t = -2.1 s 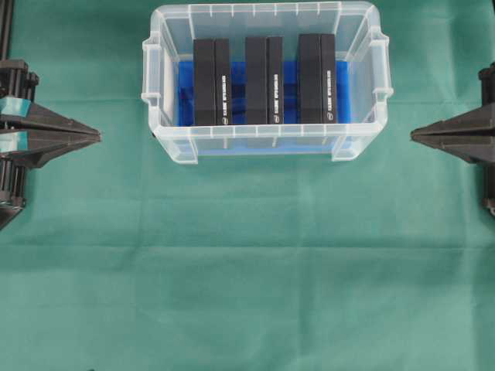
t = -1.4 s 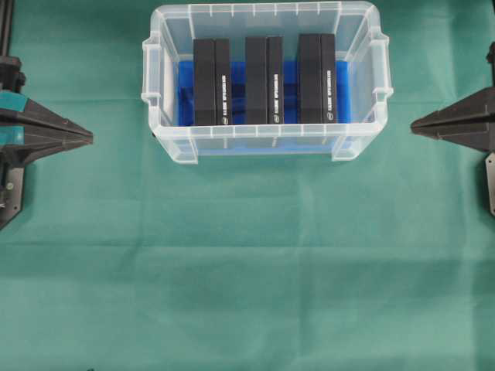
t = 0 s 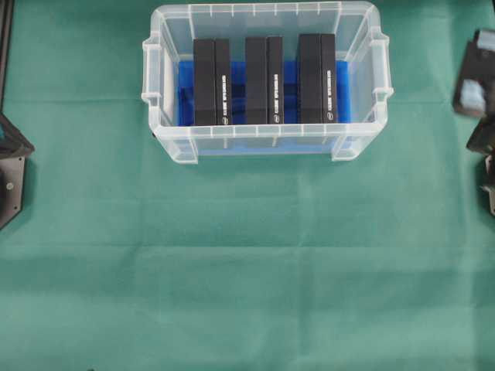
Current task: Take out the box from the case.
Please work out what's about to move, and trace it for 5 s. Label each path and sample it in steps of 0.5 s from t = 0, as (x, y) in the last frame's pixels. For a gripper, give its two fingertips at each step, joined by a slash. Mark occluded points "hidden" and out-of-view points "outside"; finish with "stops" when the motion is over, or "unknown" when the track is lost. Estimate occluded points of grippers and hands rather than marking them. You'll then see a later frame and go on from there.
robot's left gripper: (29, 144)/(29, 145) (25, 133)/(26, 134) (33, 130)/(34, 130) (33, 79)/(36, 80) (20, 61)/(55, 69) (11, 60)/(61, 71) (11, 61)/(62, 70) stops
robot's right gripper: (472, 144)/(473, 142) (479, 128)/(481, 127) (486, 109)/(489, 109) (480, 63)/(483, 63) (473, 49)/(475, 49) (476, 47)/(478, 47) (470, 45)/(479, 45) (452, 51)/outside (453, 50)/outside (437, 41)/outside (419, 45)/(480, 46)

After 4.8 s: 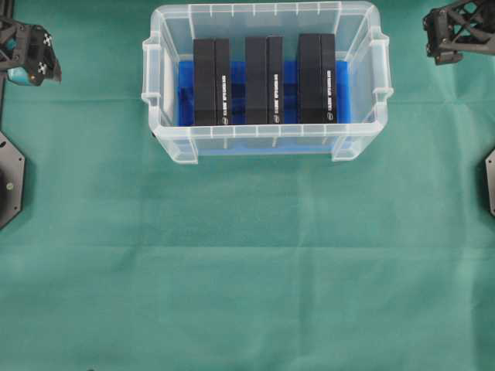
robot's right gripper: (430, 41)/(490, 43) (385, 43)/(446, 45) (314, 41)/(374, 41) (255, 46)/(314, 46) (234, 51)/(292, 52) (234, 52)/(292, 55) (234, 54)/(293, 56) (234, 56)/(292, 58) (234, 62)/(290, 63) (237, 66)/(293, 66) (238, 66)/(292, 67)

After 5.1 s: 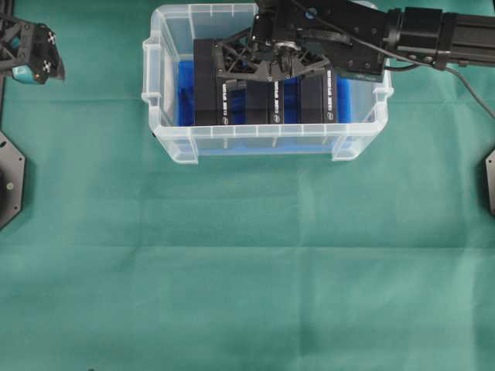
black rectangular camera box: (265, 83) (265, 83) (265, 83) (267, 83) (269, 83) (268, 77) (269, 64) (274, 49) (279, 35) stops
robot's right gripper: (238, 67)/(292, 67) (238, 71)/(291, 71) (240, 75)/(292, 77) (247, 77)/(284, 78) (246, 77)/(283, 79) (248, 64)/(288, 66) (245, 36)/(290, 39) (249, 10)/(299, 16) (253, 7)/(303, 13) stops

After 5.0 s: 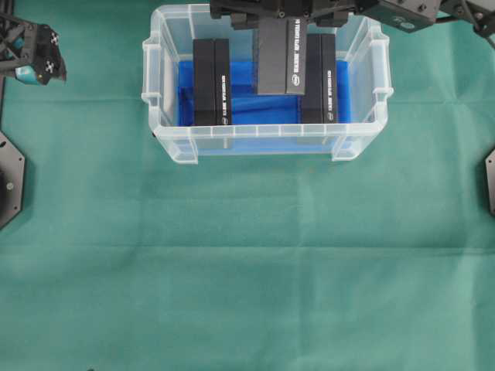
black rectangular camera box: (279, 34) (281, 88) (279, 155) (284, 219) (286, 247) (280, 250) (271, 252) (273, 256) (273, 256) (268, 257) (270, 251)
robot's right gripper: (254, 6)/(304, 11) (250, 57)/(301, 58) (246, 125)/(299, 126) (257, 204)/(311, 206) (260, 221)/(314, 223) (254, 234)/(305, 234) (246, 240)/(291, 240) (254, 241)/(295, 242) (253, 240)/(293, 242) (246, 242)/(285, 243) (245, 240)/(300, 241)

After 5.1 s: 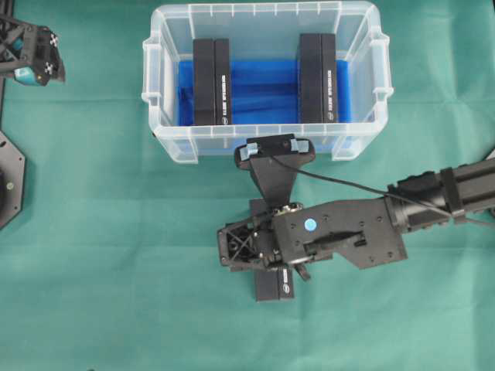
robot's left gripper: (15, 65)/(66, 68) (15, 65)/(66, 68) (15, 65)/(66, 68) (14, 65)/(66, 68) (14, 65)/(66, 68) (13, 67)/(65, 69) (10, 68)/(62, 70) (10, 68)/(62, 70) (10, 68)/(62, 70) (12, 68)/(64, 71) (37, 64)/(91, 69)
robot's right gripper: (248, 238)/(303, 239) (246, 232)/(302, 233) (244, 211)/(305, 213) (246, 201)/(314, 203) (257, 199)/(325, 198) (353, 190)/(423, 187) (440, 170)/outside (427, 131)/(489, 128) (434, 63)/outside (438, 48)/outside (431, 47)/(491, 47)

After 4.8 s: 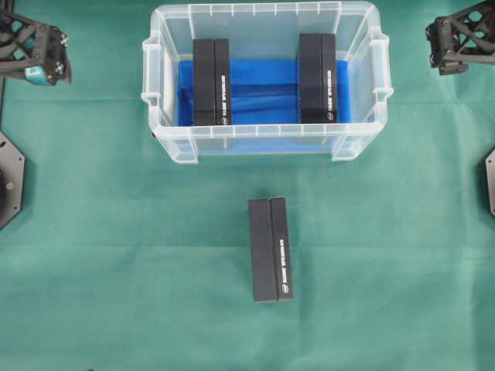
robot's left gripper: (20, 66)/(73, 70) (73, 58)/(128, 63) (152, 40)/(209, 46) (184, 51)/(241, 58) (185, 52)/(243, 58) (184, 51)/(242, 57) (182, 53)/(240, 59) (179, 65)/(234, 70) (188, 75)/(242, 80) (190, 72)/(242, 76) (188, 73)/(239, 77)
robot's right gripper: (436, 48)/outside (428, 47)/(487, 46) (421, 45)/(480, 44) (417, 44)/(476, 41) (415, 44)/(473, 41) (414, 44)/(472, 41) (414, 44)/(472, 41) (414, 44)/(472, 41) (414, 44)/(472, 41) (411, 44)/(469, 40) (409, 43)/(465, 40)

